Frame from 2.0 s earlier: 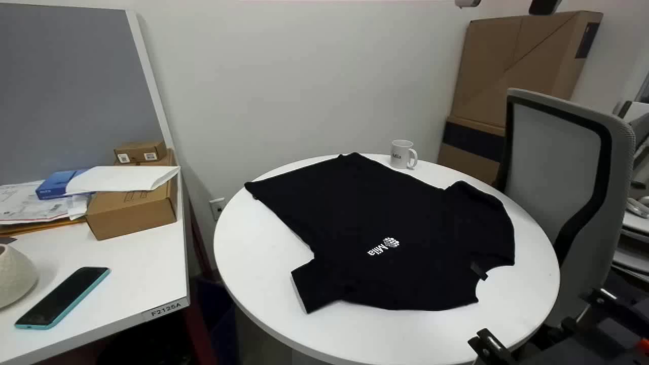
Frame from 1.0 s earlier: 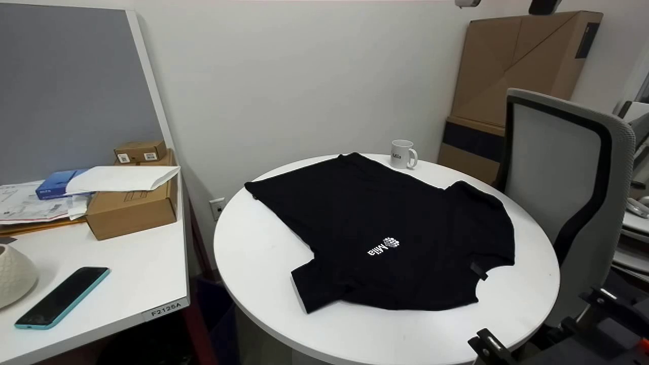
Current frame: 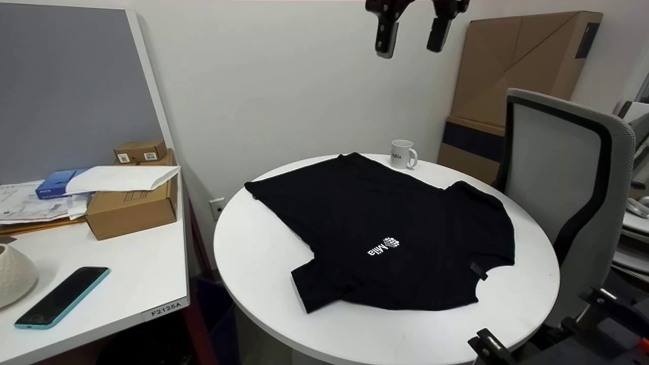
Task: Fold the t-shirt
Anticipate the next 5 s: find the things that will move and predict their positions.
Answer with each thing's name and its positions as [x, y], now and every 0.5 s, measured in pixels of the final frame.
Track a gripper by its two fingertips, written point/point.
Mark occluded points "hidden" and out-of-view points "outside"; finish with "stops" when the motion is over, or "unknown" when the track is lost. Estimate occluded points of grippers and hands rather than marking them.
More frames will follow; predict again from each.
gripper: [430, 50]/[384, 57] [377, 92]/[346, 108] [352, 133]/[329, 155] [337, 172]/[322, 201] [323, 202]/[311, 233] [329, 227]/[318, 260] [343, 237]/[334, 270] [351, 254]/[343, 289] [356, 264]/[351, 302] [361, 277]/[355, 313] [360, 289]/[357, 302]

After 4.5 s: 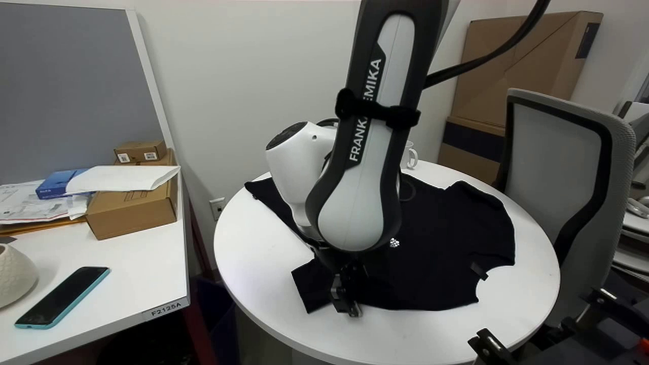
black t-shirt: [387, 234] [382, 236] [377, 236] [373, 228] [368, 220] [370, 214] [380, 210] [386, 211] [392, 212] stops
gripper: [362, 278]/[355, 313] [359, 289]/[356, 301] [318, 269]/[316, 270] [291, 181]/[289, 182] [290, 149]/[289, 149] [322, 140]/[320, 140] [369, 128]/[368, 128] [412, 155]/[410, 155] [439, 150]/[438, 150] [443, 160]/[442, 161] [443, 159]/[442, 160]

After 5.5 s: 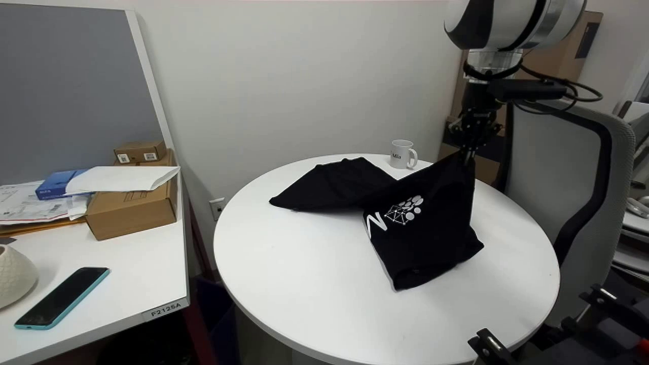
gripper: [466, 165]/[464, 165] [490, 165]/[470, 167] [477, 145]/[448, 151] [382, 128]/[356, 139] [341, 126]/[317, 139] [326, 143]/[304, 156] [302, 151]/[282, 166] [297, 157]/[279, 174] [307, 170]/[290, 187] [315, 183]/[298, 201] [318, 190]/[302, 209]

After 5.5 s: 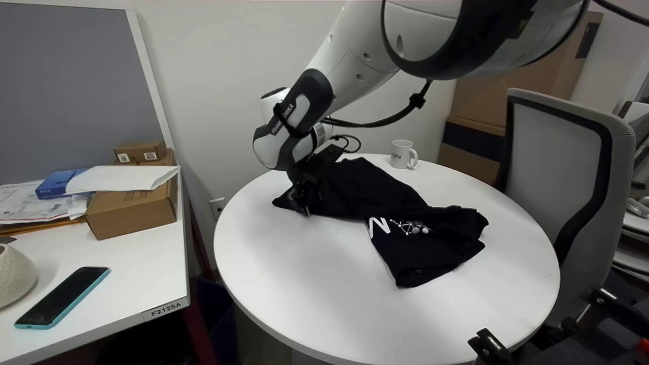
black t-shirt: [387, 217] [387, 217] [389, 217] [391, 217] [392, 214] [394, 211] [397, 216] [400, 221] stops
gripper: [320, 200]/[309, 214] [314, 207]/[312, 210] [304, 202]/[303, 203] [306, 175]/[305, 175] [339, 131]/[339, 132] [365, 116]/[364, 116] [374, 104]/[365, 108] [378, 94]/[357, 101] [377, 108]/[354, 117] [369, 154]/[346, 165] [374, 164]/[354, 178]

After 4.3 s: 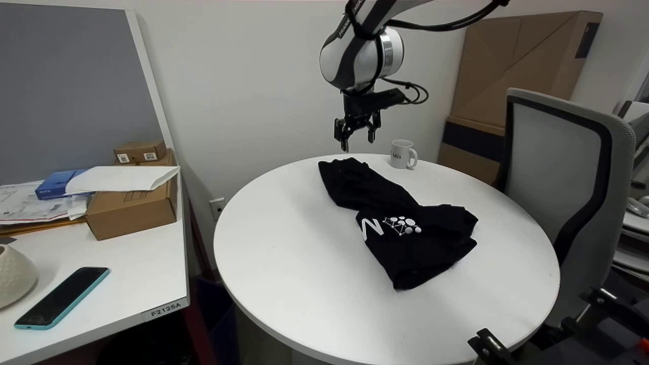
black t-shirt: [401, 222] [401, 222] [401, 222] [401, 222] [401, 222] [401, 222] [401, 222] [402, 221] [409, 220] [416, 220] [416, 218]
gripper: [371, 141]/[348, 151] [372, 164]/[351, 177] [377, 164]/[357, 179] [377, 164]/[357, 178] [374, 170]/[354, 183] [376, 179]/[362, 189] [373, 189]/[370, 191] [382, 174]/[382, 174] [408, 168]/[408, 168] [430, 164]/[420, 170] [439, 149]/[418, 162]

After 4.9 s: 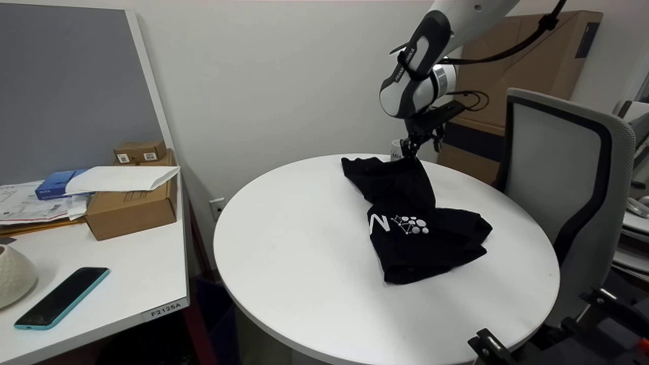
gripper: [438, 151]/[418, 164] [451, 138]/[428, 152] [449, 140]/[426, 154] [415, 151]/[390, 156] [405, 163]/[383, 171] [398, 186]/[383, 199] [405, 191]/[404, 211] [407, 194]/[413, 218] [425, 206]/[426, 232] [442, 213]/[449, 243] [443, 225]/[451, 258]

